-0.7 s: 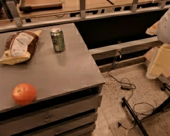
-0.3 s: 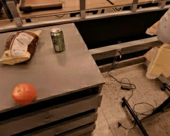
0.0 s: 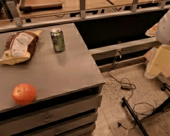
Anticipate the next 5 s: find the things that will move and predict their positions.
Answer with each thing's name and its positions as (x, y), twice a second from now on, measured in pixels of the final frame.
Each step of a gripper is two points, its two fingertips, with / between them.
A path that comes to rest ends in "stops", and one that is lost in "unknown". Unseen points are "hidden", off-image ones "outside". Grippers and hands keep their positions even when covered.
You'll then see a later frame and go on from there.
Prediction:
robot gripper: (149, 76)/(146, 33) (127, 60)/(127, 27) (112, 51)/(114, 23) (99, 45)/(101, 18) (82, 36)/(83, 7) (67, 33)/(67, 6) (60, 35)/(60, 10) (58, 39)/(58, 17) (56, 44)/(56, 25) (55, 46)/(56, 27) (55, 47)/(55, 29)

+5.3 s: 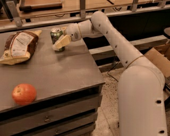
green soda can: (58, 40) (58, 40) (58, 38) (60, 35) (66, 35) (63, 40) (59, 46) (54, 50) (53, 66) stops
robot gripper: (54, 48)/(55, 31) (52, 45)/(54, 34) (53, 41)/(54, 33) (55, 40)/(56, 32) (62, 42)/(61, 35) (62, 49)/(61, 41) (59, 56)/(58, 47) (55, 60)/(53, 51) (56, 67)/(49, 44) (56, 67)/(50, 44) (64, 71)/(54, 43)

